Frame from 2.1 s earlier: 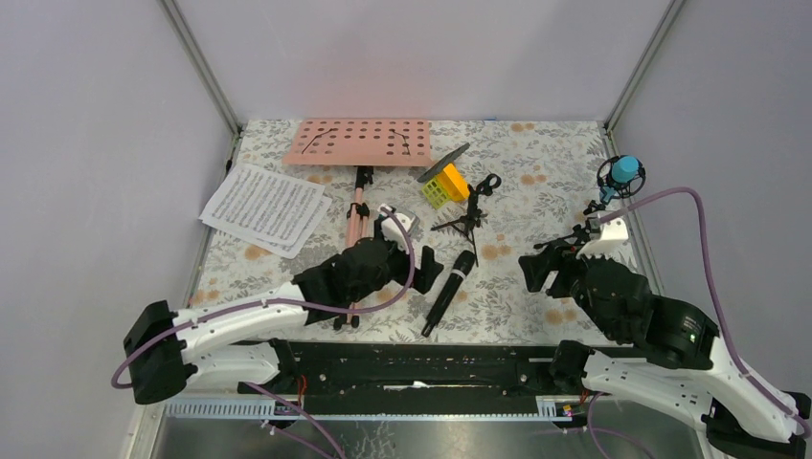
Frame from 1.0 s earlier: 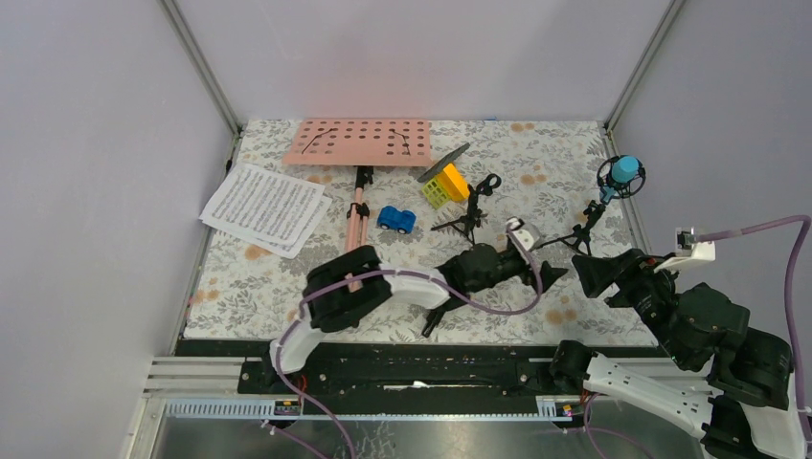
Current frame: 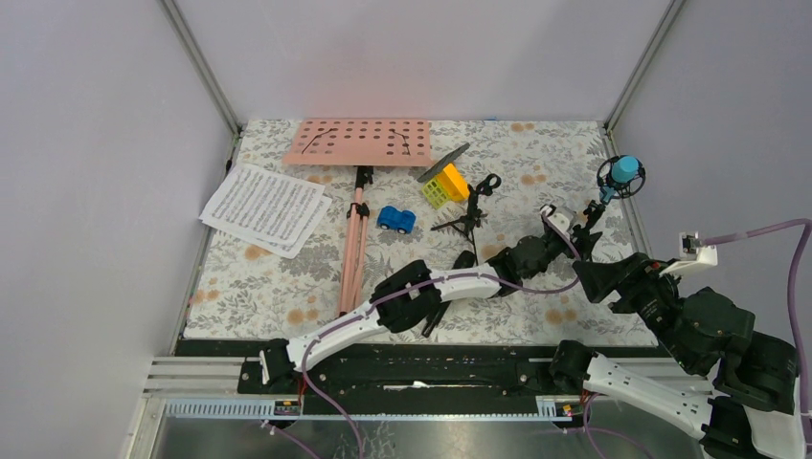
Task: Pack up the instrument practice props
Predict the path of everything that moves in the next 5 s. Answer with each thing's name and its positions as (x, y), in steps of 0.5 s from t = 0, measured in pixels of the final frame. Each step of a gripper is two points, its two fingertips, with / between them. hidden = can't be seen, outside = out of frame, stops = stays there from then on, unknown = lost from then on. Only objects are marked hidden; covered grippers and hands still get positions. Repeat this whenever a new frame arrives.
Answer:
blue microphone: (619, 176) (618, 177) (614, 188) (590, 207) (572, 217) hidden hidden hidden (581, 207) (583, 191) (564, 187)
black tripod stand with ring shock mount: (594, 214) (593, 215) (589, 225) (564, 244) (547, 256) stops
robot's left gripper: (575, 212)/(600, 230) (586, 213)/(595, 220) (587, 228)/(591, 233) (554, 253)/(557, 259) (541, 262)/(545, 267) (540, 264)/(543, 269) (540, 264)/(543, 269) (540, 264)/(543, 269) (542, 263)/(545, 268) (538, 263)/(545, 275) (510, 264)/(527, 296)
robot's right gripper: (574, 260)/(600, 263) (575, 269)/(600, 273) (581, 273)/(607, 277) (585, 261)/(617, 264) (541, 224)/(589, 218) (551, 211)/(599, 209) (559, 218)/(590, 217) (562, 220)/(583, 220) (572, 192)/(596, 191) (587, 169)/(614, 168) (571, 175)/(596, 172)

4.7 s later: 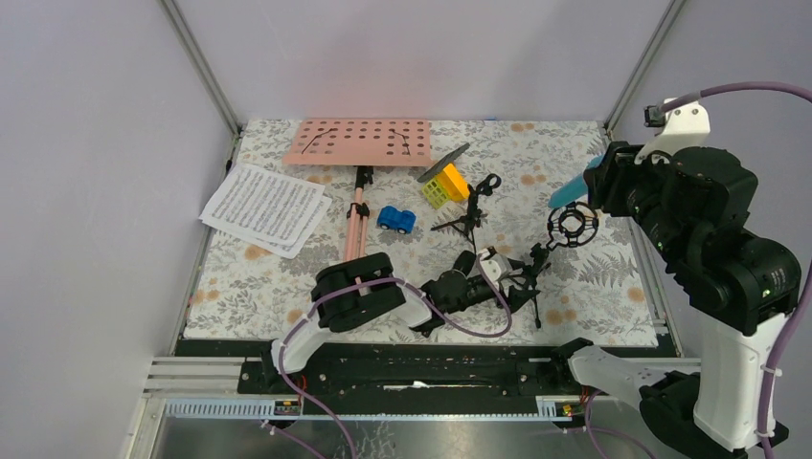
blue microphone: (584, 181) (541, 202) (484, 253) (458, 269) (449, 270) (423, 280) (412, 284) (422, 281) (430, 282) (414, 276) (405, 274)
robot's left gripper: (526, 264)/(540, 290) (485, 274)/(501, 310) (441, 271)/(462, 310) (456, 278)/(473, 305) (460, 280)/(468, 290) (415, 286)/(427, 290) (394, 295)/(405, 297) (420, 282)/(435, 285) (414, 281)/(436, 286) (408, 241)/(436, 248) (332, 233)/(369, 243)
robot's right gripper: (587, 171)/(614, 170) (547, 188)/(569, 182) (490, 241)/(504, 233) (472, 251)/(481, 244) (471, 256)/(480, 248) (471, 229)/(500, 218) (476, 225)/(508, 220) (476, 230)/(507, 225) (476, 230)/(508, 224) (496, 216)/(531, 210) (535, 229)/(574, 222)

